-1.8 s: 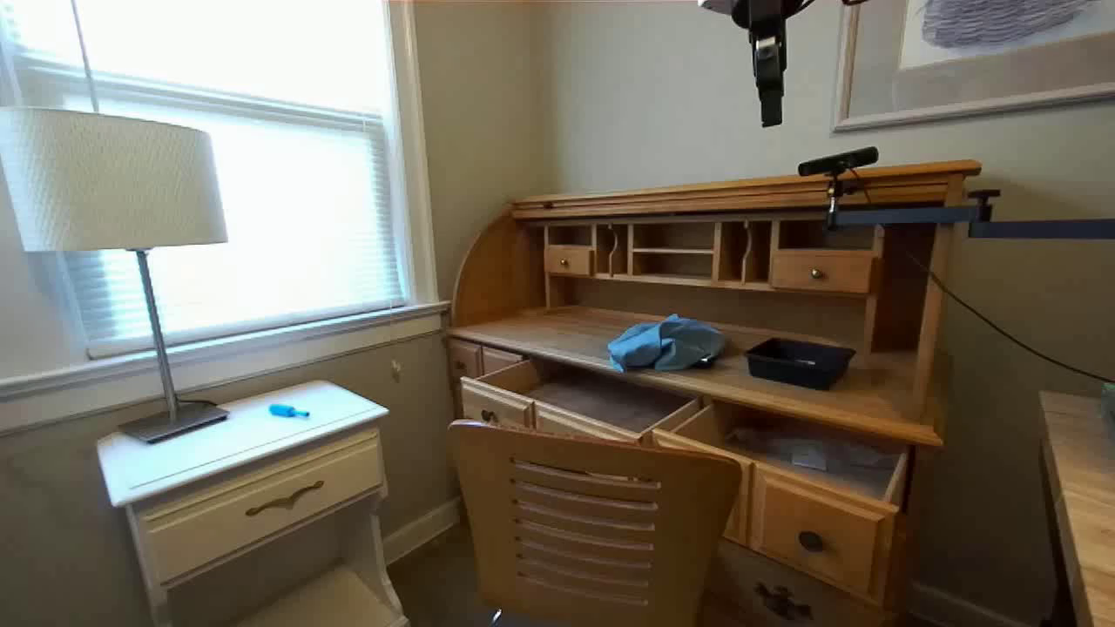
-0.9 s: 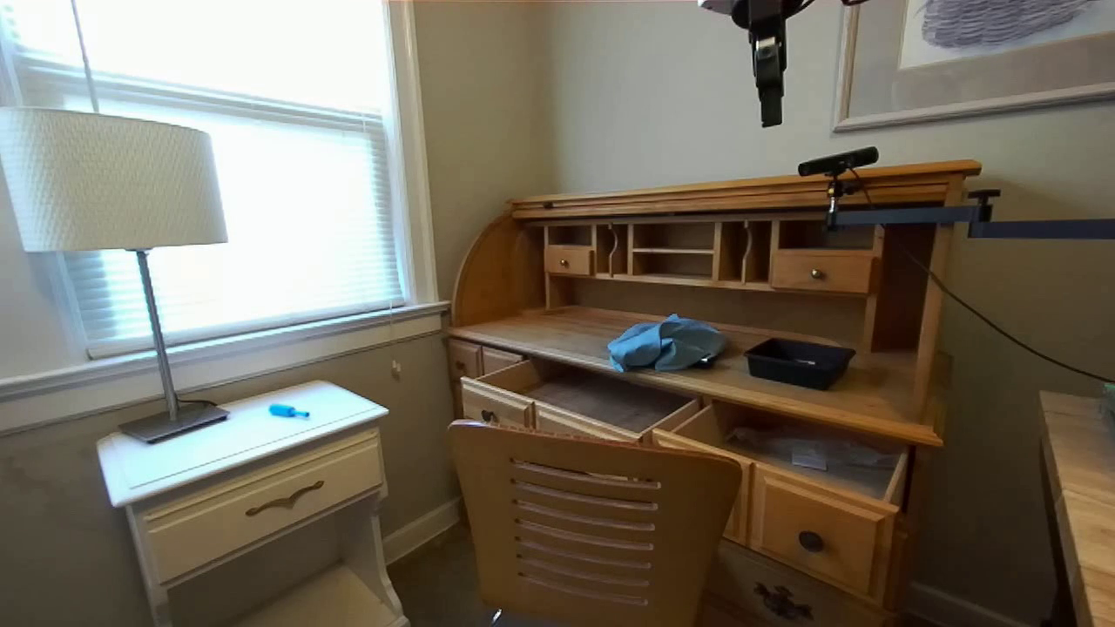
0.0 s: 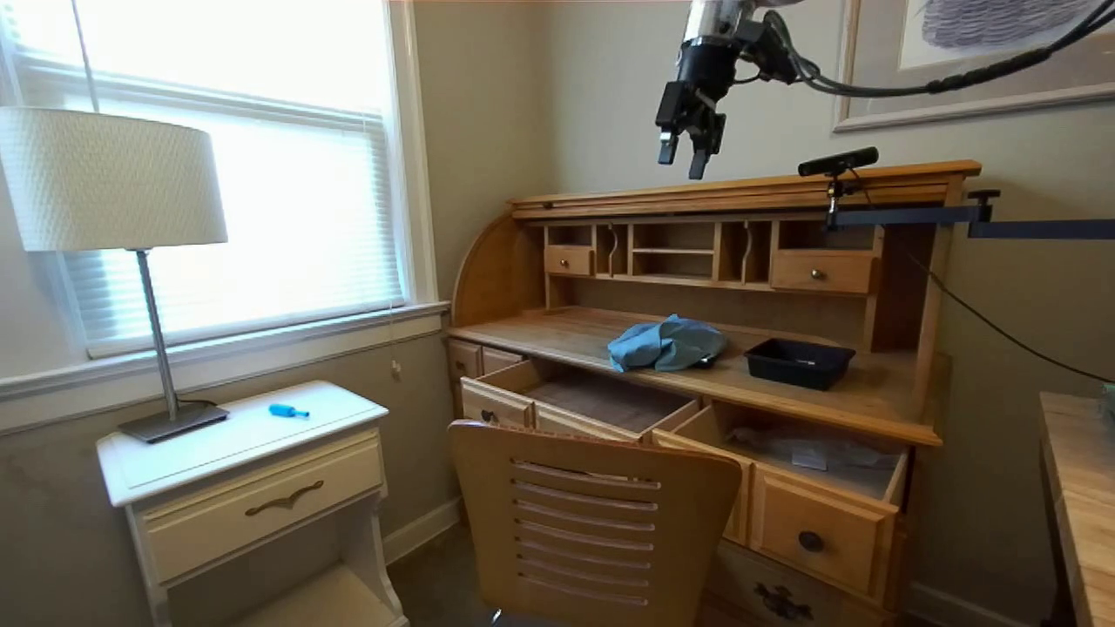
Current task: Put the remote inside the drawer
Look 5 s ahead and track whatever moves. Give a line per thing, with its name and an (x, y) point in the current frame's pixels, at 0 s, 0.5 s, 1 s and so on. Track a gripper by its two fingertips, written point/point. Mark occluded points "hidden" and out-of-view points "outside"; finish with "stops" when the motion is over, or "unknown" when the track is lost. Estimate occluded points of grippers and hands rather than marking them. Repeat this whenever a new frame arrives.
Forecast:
gripper: (695, 179)/(667, 166) (684, 214)/(650, 212) (679, 217)/(644, 215) (663, 239)/(631, 239) (669, 273)/(637, 277) (672, 279)/(641, 285) (702, 298)/(678, 308) (714, 307)/(691, 321) (713, 314)/(690, 328) (729, 326)/(706, 342) (730, 333)/(709, 350)

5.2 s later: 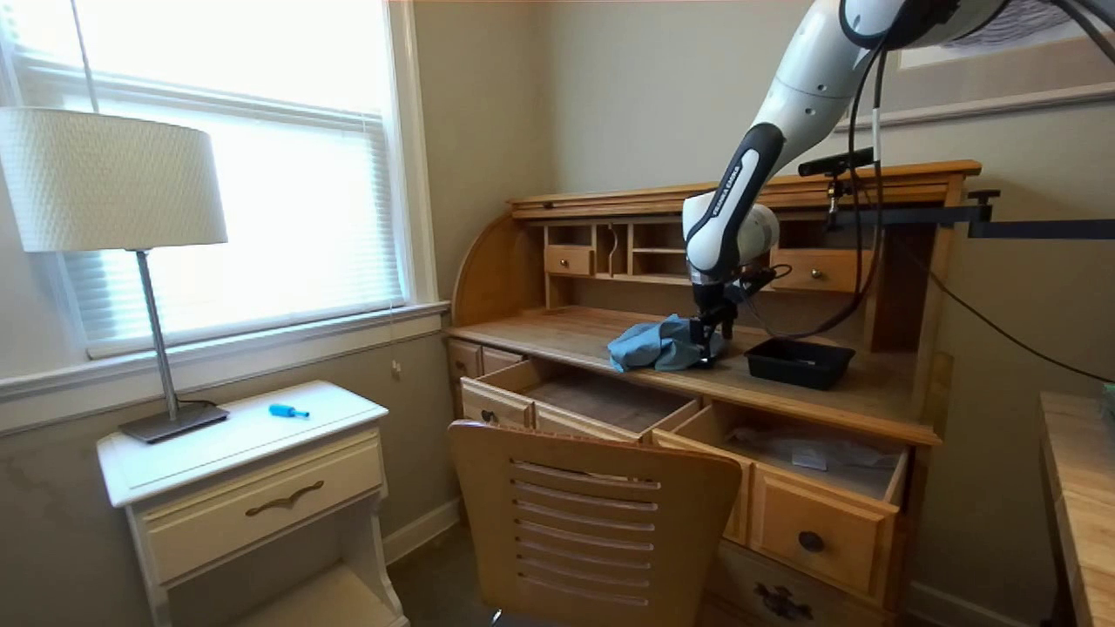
black remote: (686, 354) (686, 354) (686, 354) (686, 354) (687, 353) (687, 349) (675, 336) (677, 324) (690, 320) (685, 305) (660, 310)
gripper: (728, 339)/(708, 356) (734, 345)/(714, 363) (731, 354)/(711, 372) (724, 355)/(704, 373) (718, 354)/(703, 367) (717, 356)/(703, 365) (698, 322)/(684, 328) (701, 303)/(686, 306) (699, 281)/(686, 283) (696, 269)/(685, 270) (664, 273)/(657, 275)

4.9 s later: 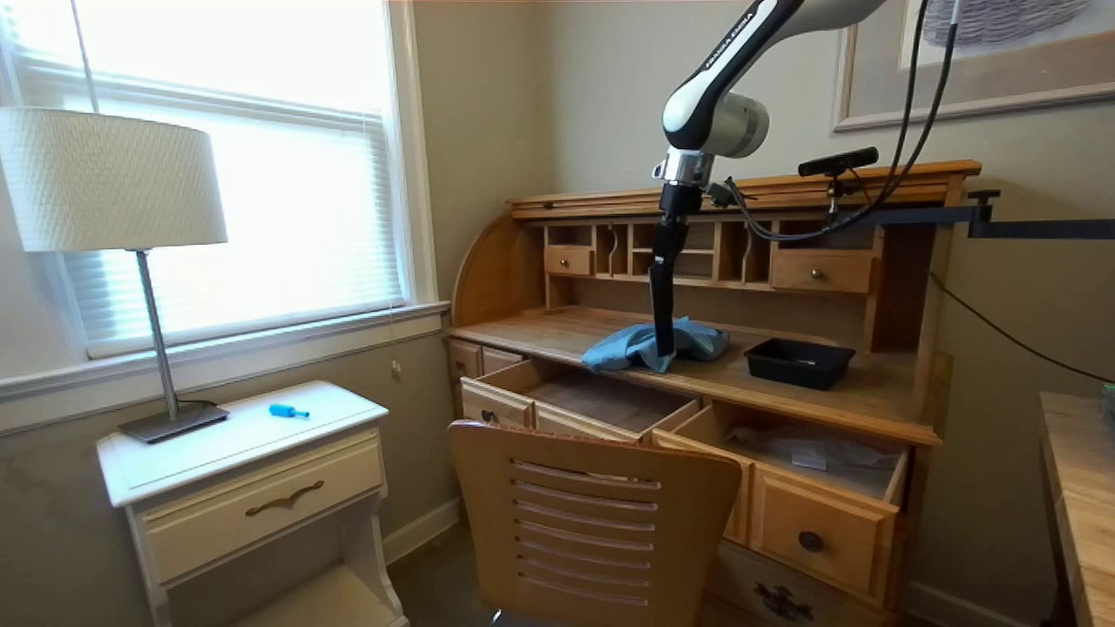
black remote: (662, 310) (649, 312) (655, 313) (650, 316) (626, 328) (599, 332) (577, 336) (567, 341) (559, 345) hidden hidden
gripper: (669, 273)/(661, 275) (655, 274)/(649, 275) (662, 276)/(658, 277) (660, 278)/(656, 279) (634, 293)/(629, 296) (604, 298)/(597, 303) (580, 302)/(573, 306) (568, 309)/(560, 313) (561, 309)/(554, 311) (560, 308)/(554, 311) (554, 319)/(549, 321)

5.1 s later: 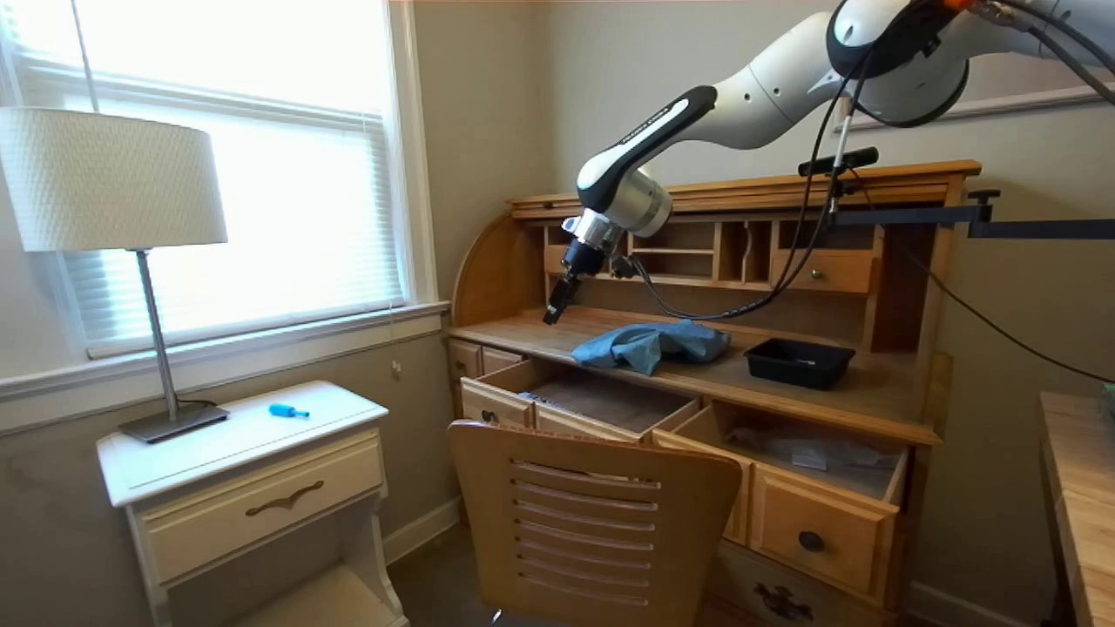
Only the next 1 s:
gripper: (554, 323)/(550, 325) (571, 346)/(562, 347) (581, 360)/(566, 370)

